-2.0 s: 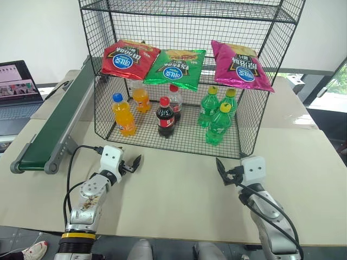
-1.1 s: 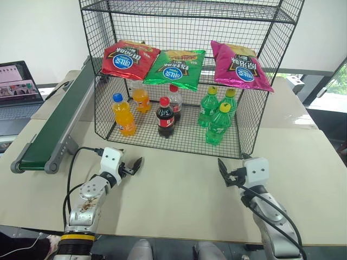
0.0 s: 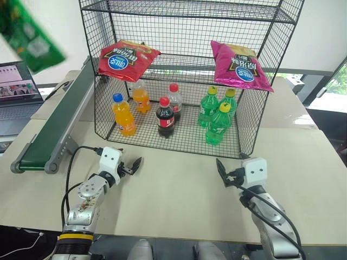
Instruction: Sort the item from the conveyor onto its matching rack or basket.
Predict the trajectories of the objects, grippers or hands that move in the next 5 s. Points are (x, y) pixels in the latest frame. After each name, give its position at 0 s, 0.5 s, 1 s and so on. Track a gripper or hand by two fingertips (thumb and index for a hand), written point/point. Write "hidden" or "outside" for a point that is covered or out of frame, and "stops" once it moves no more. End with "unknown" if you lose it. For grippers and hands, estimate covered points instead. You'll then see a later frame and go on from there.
green chip bag: (28, 38) (69, 54) (84, 68) (76, 78) (69, 90) (60, 103) (48, 120) (38, 140) (29, 159) (29, 164) (51, 120)
left gripper: (122, 148)/(142, 157) (119, 149)/(139, 157) (110, 156)/(130, 162) (81, 164)/(100, 170) (38, 165)/(54, 177) (4, 166)/(17, 183) (8, 172)/(20, 186) (9, 175)/(18, 187) (8, 179)/(13, 187) (11, 172)/(15, 176) (44, 112)/(48, 114)
right gripper: (216, 158)/(241, 153) (215, 157)/(239, 151) (205, 154)/(227, 145) (185, 150)/(200, 131) (168, 150)/(177, 122) (153, 148)/(157, 113) (151, 147)/(156, 110) (151, 146)/(156, 109) (150, 147)/(156, 110) (152, 144)/(159, 108) (163, 131)/(173, 100)
human hand: (1, 0)/(0, 8) (58, 47)/(67, 53) (57, 71)/(60, 79) (25, 79)/(27, 88) outside outside outside outside outside outside outside

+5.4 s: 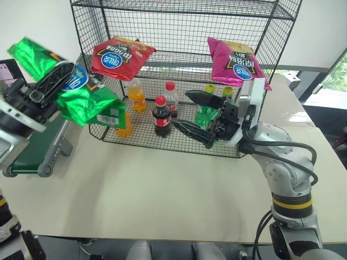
green chip bag: (69, 84) (121, 64) (155, 37) (177, 29) (171, 51) (170, 71) (177, 78) (179, 70) (183, 67) (186, 68) (191, 70)
red chip bag: (120, 58) (126, 58) (127, 58) (127, 58) (130, 57) (134, 56) stops
left gripper: (70, 65)/(74, 64) (117, 36)/(121, 36) (145, 6)/(149, 6) (161, 0)/(165, 0) (163, 30)/(166, 29) (158, 63)/(161, 61) (162, 74)/(164, 73) (162, 60)/(164, 57) (167, 56)/(169, 54) (170, 54)/(176, 53) (189, 57)/(195, 59)
right gripper: (171, 120)/(185, 93) (183, 107)/(207, 81) (189, 102)/(216, 76) (191, 102)/(218, 78) (191, 102)/(218, 78) (191, 104)/(218, 79) (191, 105)/(219, 81) (192, 106)/(219, 82) (193, 105)/(221, 82) (193, 105)/(221, 81) (192, 105)/(218, 82)

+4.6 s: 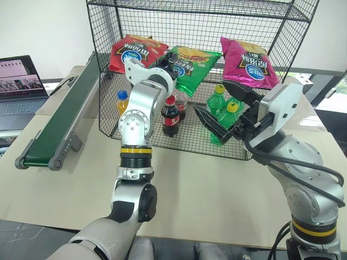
left gripper: (171, 53)/(177, 53) (194, 57)/(199, 61) (183, 61)/(188, 64) (152, 87)/(158, 89) (153, 96)/(168, 101) (168, 81)/(175, 83) (169, 75)/(174, 76) (167, 69)/(171, 70) (166, 64)/(171, 66) (134, 110)/(152, 110) (119, 142)/(141, 149)
right gripper: (193, 105)/(221, 81) (191, 105)/(217, 82) (187, 107)/(212, 84) (192, 113)/(216, 90) (193, 117)/(218, 94) (194, 115)/(220, 92) (196, 113)/(222, 91) (197, 113)/(224, 90) (198, 113)/(225, 90) (199, 127)/(224, 107) (213, 165)/(237, 158)

